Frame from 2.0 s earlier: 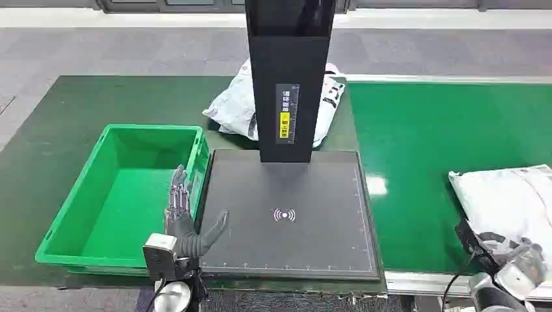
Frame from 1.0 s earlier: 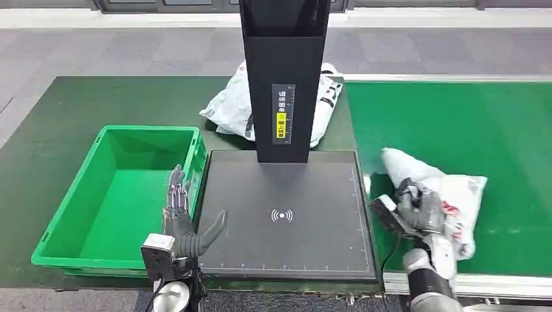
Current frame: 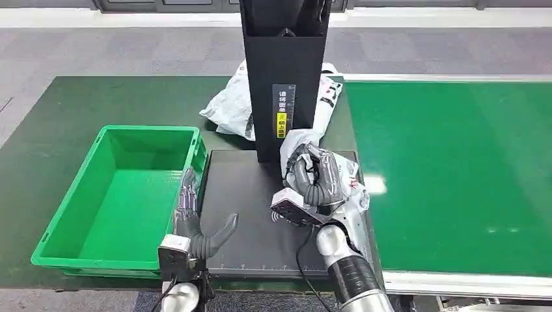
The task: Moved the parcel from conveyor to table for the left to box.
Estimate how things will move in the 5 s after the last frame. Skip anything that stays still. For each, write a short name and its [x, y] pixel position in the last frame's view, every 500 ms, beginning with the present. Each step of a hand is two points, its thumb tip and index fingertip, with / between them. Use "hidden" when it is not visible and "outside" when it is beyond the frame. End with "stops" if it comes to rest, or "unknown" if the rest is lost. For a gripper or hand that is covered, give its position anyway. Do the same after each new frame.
white parcel with red and black print: [325, 178] [304, 186] [298, 195] [297, 200] [297, 200] [297, 201] [296, 203] [294, 205] [280, 202] [233, 175] [163, 150]
flat white parcel with red stain: hidden hidden hidden hidden hidden hidden [546, 181] [545, 183] [542, 188] [541, 191] [540, 194]
left robot hand: [235, 215]/[191, 169] [239, 215]/[195, 168] [239, 215]/[194, 167] [243, 214]/[197, 164] [254, 208]/[205, 152] [275, 201]/[234, 142] [298, 202]/[283, 150] [301, 208]/[305, 165] [286, 198]/[287, 178] [242, 160]/[232, 137] [167, 138]/[151, 110]
right robot hand: [298, 159]/[304, 146] [267, 174]/[289, 129] [298, 178]/[327, 120] [362, 174]/[467, 114] [406, 171]/[547, 133] [407, 172]/[544, 139] [395, 171]/[527, 125] [388, 170]/[514, 118] [386, 171]/[509, 117] [385, 171]/[507, 118] [384, 171]/[504, 119]

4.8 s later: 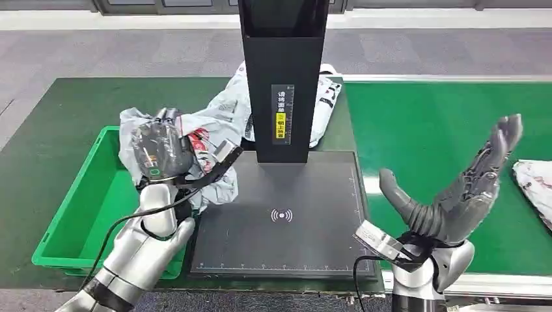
white parcel with red and black print: [182, 154] [135, 145] [117, 169] [134, 176] [144, 181] [147, 187] stops
flat white parcel with red stain: [540, 193] [539, 196] [538, 199] [537, 203] [536, 208] [534, 212] [531, 214] [528, 216] [524, 216] [520, 217] [515, 217]
left robot hand: [189, 140]/[175, 112] [134, 134]/[116, 108] [123, 159]/[105, 135] [147, 163]/[130, 138] [160, 164]/[144, 138] [147, 150]/[122, 133] [135, 147]/[93, 129] [119, 148]/[67, 124] [95, 160]/[50, 118] [101, 165]/[40, 115] [103, 165]/[40, 115]
right robot hand: [385, 171]/[505, 119] [383, 172]/[502, 119] [378, 172]/[488, 119] [376, 171]/[486, 116] [375, 171]/[485, 115] [376, 173]/[486, 117] [380, 177]/[492, 123] [385, 181]/[490, 132] [394, 191]/[462, 150] [404, 202]/[462, 160] [404, 204]/[461, 162]

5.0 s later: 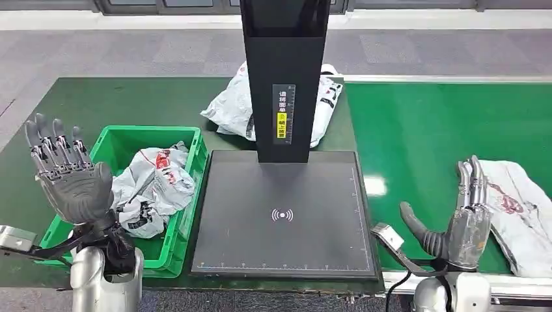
flat white parcel with red stain: [515, 217] [510, 217] [505, 217] [500, 217] [496, 218] [491, 218] [486, 218] [482, 218] [476, 219] [466, 216] [456, 203]
left robot hand: [103, 165]/[40, 115] [103, 165]/[40, 115] [103, 165]/[40, 115] [103, 165]/[40, 115] [163, 188]/[119, 127] [205, 205]/[176, 136] [208, 206]/[180, 138] stops
right robot hand: [404, 204]/[461, 162] [404, 204]/[460, 162] [404, 204]/[460, 162] [404, 204]/[460, 162] [451, 220]/[512, 187] [483, 234]/[549, 210] [478, 237]/[541, 215] [472, 246]/[515, 224] [469, 249]/[492, 233] [467, 241]/[485, 231] [464, 228]/[482, 218]

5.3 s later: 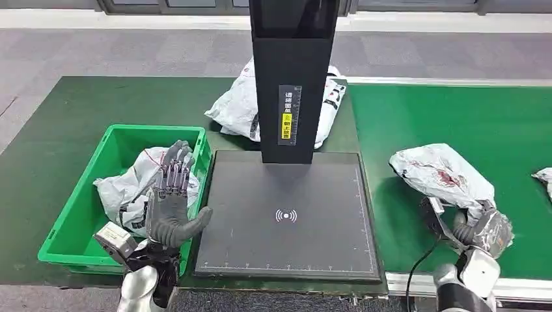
flat white parcel with red stain: [450, 189] [417, 166] [329, 173] [307, 190] [286, 208] [287, 213] [287, 213] [287, 213] [287, 212] [287, 210] [283, 208]
white parcel with brown stains: [547, 184] [546, 187] [544, 190] [543, 194] [542, 198] [540, 202] [538, 205] [537, 208] [535, 210] [533, 213] [531, 214]
left robot hand: [209, 209]/[179, 141] [208, 209]/[178, 142] [205, 209]/[173, 143] [204, 212]/[173, 147] [204, 215]/[172, 151] [205, 216]/[175, 152] [206, 217]/[176, 152] [247, 210]/[224, 155] [281, 209]/[276, 162] [290, 215]/[288, 184] [287, 213]/[286, 197]
right robot hand: [461, 215]/[480, 203] [434, 196]/[449, 180] [353, 195]/[363, 176] [332, 203]/[355, 166] [312, 211]/[347, 156] [341, 213]/[369, 151] [374, 220]/[386, 149] [389, 203]/[454, 144] [381, 177]/[464, 132] [375, 171]/[456, 126] [370, 173]/[447, 125]

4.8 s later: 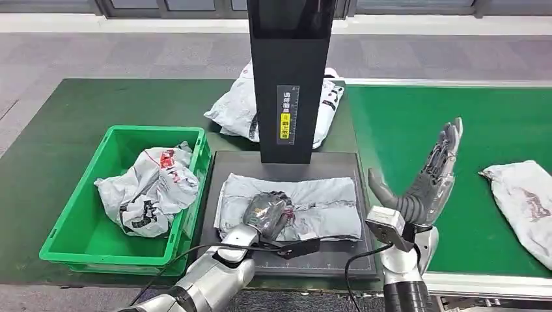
flat white parcel with red stain: [287, 209] [278, 208] [254, 170] [186, 127] [96, 151] [108, 170] [116, 183] [119, 186] stops
white parcel with brown stains: [532, 214] [529, 215] [525, 216] [522, 217] [517, 217] [514, 218] [511, 218] [506, 218] [503, 218] [499, 218] [493, 218]
left robot hand: [289, 215]/[288, 198] [284, 210]/[282, 195] [245, 163]/[236, 145] [198, 142]/[197, 124] [102, 138]/[88, 123] [107, 149]/[82, 130] [112, 158]/[60, 123] [84, 149]/[3, 128] [89, 151]/[19, 158] [166, 176]/[114, 129] [175, 188]/[130, 137]
right robot hand: [372, 171]/[450, 124] [368, 177]/[442, 127] [367, 183]/[442, 134] [374, 192]/[450, 145] [383, 195]/[463, 150] [381, 195]/[459, 149] [384, 193]/[462, 147] [389, 191]/[469, 149] [402, 190]/[477, 153] [446, 202]/[505, 168] [474, 211]/[545, 189]

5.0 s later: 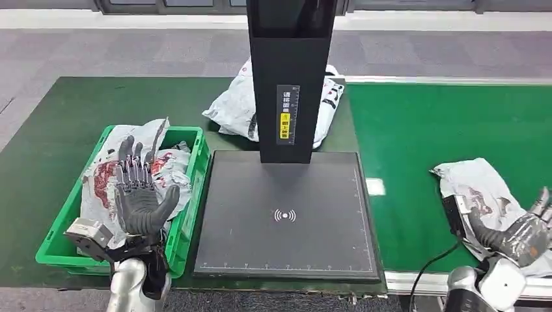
white parcel with brown stains: [493, 218] [487, 218] [479, 216] [470, 214] [465, 211] [450, 158] [406, 169] [352, 162] [333, 163] [319, 172] [312, 181]
left robot hand: [175, 188]/[130, 137] [180, 190]/[137, 138] [186, 191]/[142, 139] [191, 191]/[146, 141] [197, 192]/[151, 143] [199, 194]/[153, 144] [194, 192]/[147, 145] [192, 192]/[144, 146] stops
right robot hand: [474, 211]/[545, 189] [467, 230]/[534, 214] [464, 234]/[515, 220] [460, 238]/[496, 225] [461, 235]/[483, 224] [462, 186]/[486, 172] [435, 193]/[457, 173] [375, 194]/[398, 175] [338, 199]/[354, 180] [317, 217]/[329, 195] [317, 225]/[313, 201]

